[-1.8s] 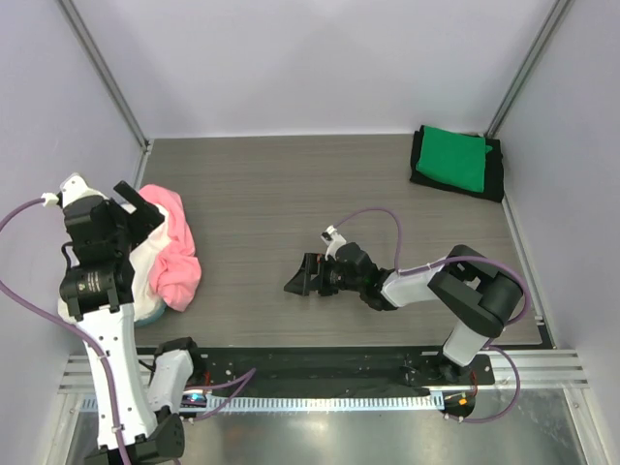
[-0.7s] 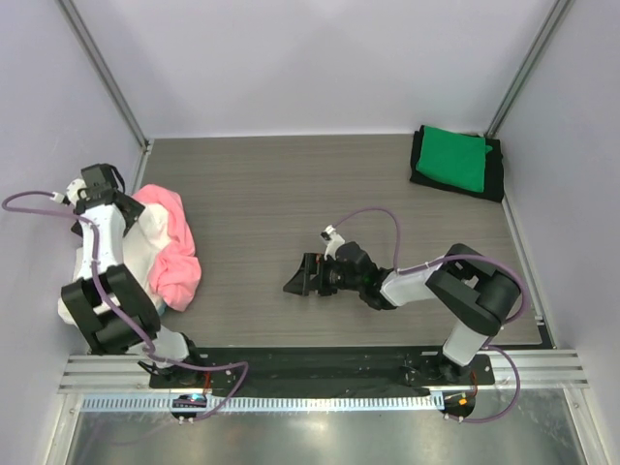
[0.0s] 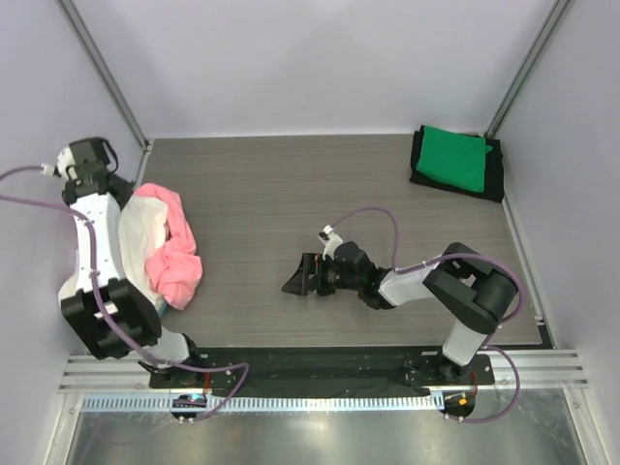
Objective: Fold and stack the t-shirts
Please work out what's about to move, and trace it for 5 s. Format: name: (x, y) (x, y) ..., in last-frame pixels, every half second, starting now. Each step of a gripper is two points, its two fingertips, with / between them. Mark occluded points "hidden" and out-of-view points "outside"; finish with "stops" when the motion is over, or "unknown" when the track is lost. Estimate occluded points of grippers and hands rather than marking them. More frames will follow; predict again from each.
red t-shirt: hidden (327, 170) (350, 200) (365, 222) (365, 222) (362, 224) (355, 232) (359, 244) (366, 249) stops
white t-shirt: (126, 247) (277, 211) (336, 236) (334, 264) (334, 263) (331, 261) (253, 255) (187, 265) (177, 276) (173, 278) (172, 279)
pink t-shirt: (172, 249) (207, 235) (210, 216) (206, 211) (212, 214) (209, 212) (206, 210) (203, 210) (203, 211) (202, 211) (197, 210)
cream t-shirt: (105, 277) (115, 255) (119, 247) (119, 248) (119, 248) (119, 248) hidden (122, 248) stops
robot's left gripper: (127, 197)/(127, 197) (242, 114)/(243, 114) (301, 243)/(307, 243) (262, 263)/(285, 260) (269, 299)/(298, 296) (288, 288)/(288, 288) (184, 200)/(184, 200) (84, 161)/(92, 156) (193, 209)/(226, 205) (212, 252)/(246, 253) (217, 251)/(247, 251)
robot's right gripper: (285, 289)/(305, 287) (325, 275)/(348, 272) (388, 245)/(414, 247) (376, 240)/(410, 249) (378, 229)/(407, 241) (384, 229)/(391, 232) (395, 218)/(395, 218) (419, 228)/(419, 228) (401, 251)/(421, 261) (397, 260)/(422, 272) (395, 260)/(419, 272)

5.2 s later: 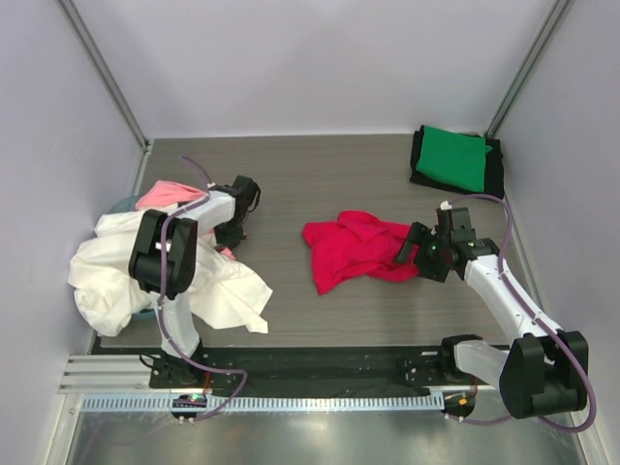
white t-shirt: (172, 279) (173, 279) (176, 278) (176, 278) (176, 278) (164, 261) (147, 246) (130, 264) stops
pink t-shirt: (195, 209) (173, 211) (106, 218) (105, 260) stops
robot's left gripper: (223, 250)/(225, 250) (207, 211)/(208, 211) (75, 237)/(102, 210) (182, 234)/(220, 227) (222, 265)/(253, 274) (222, 263)/(222, 263) (96, 193)/(97, 193) (105, 241)/(139, 217) (227, 239)/(258, 231) (318, 218)/(344, 219) (345, 241)/(370, 243)
robot's right gripper: (394, 260)/(418, 273) (393, 260)/(417, 272) (393, 260)/(416, 272) (392, 259)/(416, 271) (392, 260)/(416, 271) (392, 261)/(416, 272) (392, 261)/(416, 273) (391, 261)/(415, 273) (400, 245)/(425, 258) (418, 246)/(444, 261) (432, 246)/(457, 263)

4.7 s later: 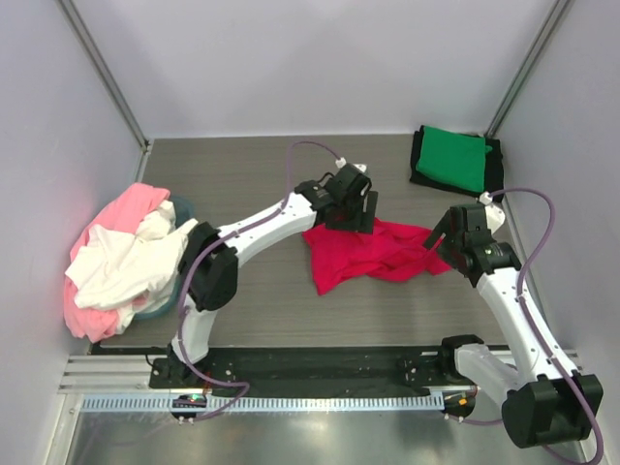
red t-shirt: (366, 249) (366, 249) (366, 249) (366, 249) (366, 249) (366, 241) (345, 247) stops
robot's left gripper: (346, 228)/(371, 230) (354, 233)/(376, 234) (356, 237)/(376, 238) (364, 234)/(377, 234) (370, 235)/(370, 235) (337, 178)/(337, 178) (268, 242)/(268, 242) (264, 255)/(265, 255) (229, 270)/(256, 264) (211, 272)/(242, 264) (211, 272)/(241, 264)
robot's right gripper: (431, 243)/(456, 261) (431, 251)/(456, 268) (429, 250)/(454, 267) (428, 251)/(453, 267) (427, 251)/(452, 267) (425, 251)/(450, 267) (405, 245)/(427, 261) (341, 271)/(363, 275) (282, 276)/(298, 275) (278, 281)/(290, 280) (280, 277)/(281, 277)

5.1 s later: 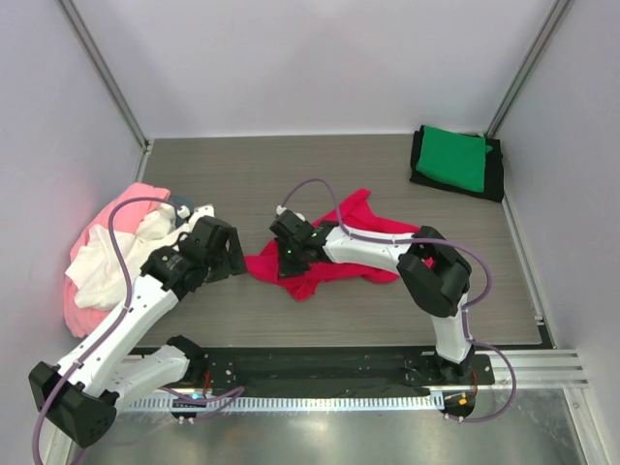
red t-shirt: (340, 248) (357, 246) (366, 251) (369, 256) (359, 242) (327, 197) (336, 220) (335, 224) (360, 236) (344, 246) (321, 255)
robot's left gripper: (211, 272)/(241, 264) (213, 270)/(243, 262) (286, 208)/(311, 204) (338, 196)/(357, 194) (353, 209)/(353, 209) (232, 130)/(232, 130) (217, 191)/(217, 191) (188, 186)/(188, 186) (159, 156)/(160, 156) (215, 219)/(239, 206) (213, 248)/(240, 233)
robot's right gripper: (281, 277)/(281, 277) (355, 256)/(355, 256) (410, 297)/(410, 297) (400, 309)/(400, 309) (400, 305)/(400, 305) (419, 194)/(419, 194) (468, 190)/(468, 190) (528, 178)/(528, 178) outside (403, 144)/(433, 143) (381, 190)/(409, 197)

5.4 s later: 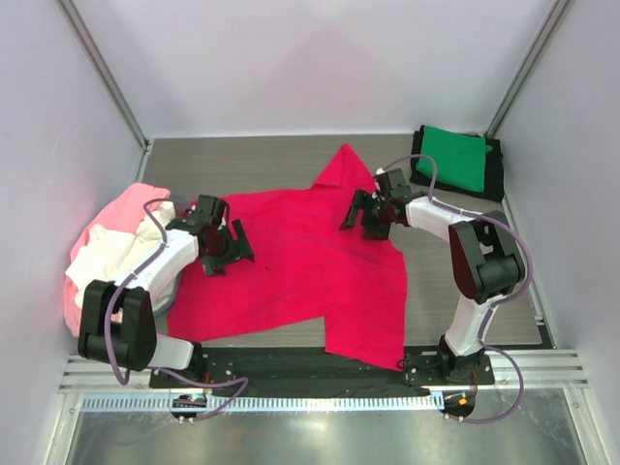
red t-shirt: (305, 263) (315, 263) (335, 264) (339, 264) (339, 264) (339, 264) (339, 263) (339, 263) (338, 260) (324, 237) (324, 232)
robot's left gripper: (227, 272)/(253, 259) (224, 265)/(250, 252) (209, 255)/(238, 243) (194, 254)/(226, 246) (193, 256)/(225, 247) (193, 256)/(225, 247) (191, 256)/(224, 247) (216, 254)/(245, 243) (248, 234)/(273, 223) (223, 213)/(244, 197) (219, 202)/(246, 188)
robot's right gripper: (342, 228)/(363, 237) (363, 226)/(382, 239) (396, 238)/(419, 251) (390, 197)/(405, 205) (389, 199)/(400, 205) (393, 204)/(394, 204) (337, 153)/(352, 160) (394, 192)/(415, 201) (401, 222)/(422, 228) (373, 178)/(391, 183) (372, 173)/(394, 178)

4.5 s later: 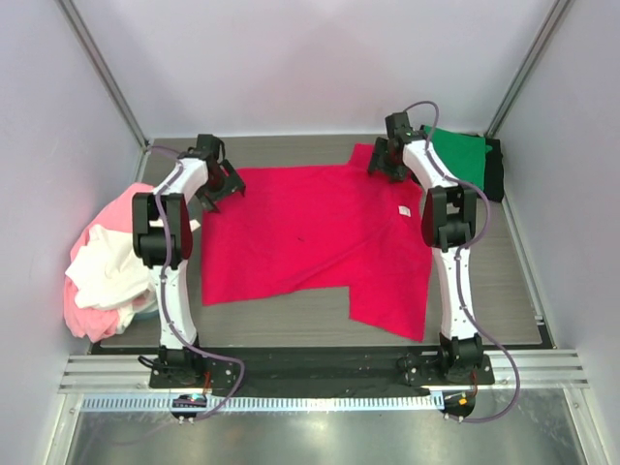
red t-shirt: (324, 235) (324, 232) (324, 231) (324, 231) (324, 231) (324, 231) (324, 231) (323, 229) (321, 214) (320, 207) (318, 204)
robot's left gripper: (222, 211)/(243, 195) (216, 205)/(244, 190) (199, 302)/(221, 281) (196, 309)/(214, 289) (206, 289)/(207, 288) (207, 281)/(207, 281) (206, 280)/(206, 280) (207, 279)/(207, 279) (208, 254)/(208, 253) (207, 238)/(207, 238) (195, 230)/(213, 217)
robot's right gripper: (370, 175)/(389, 181) (375, 173)/(397, 178) (401, 265)/(425, 275) (404, 282)/(426, 295) (404, 286)/(426, 300) (386, 310)/(411, 321) (393, 321)/(404, 326) (398, 311)/(398, 311) (395, 238)/(395, 238) (395, 203)/(396, 203) (383, 162)/(403, 165)

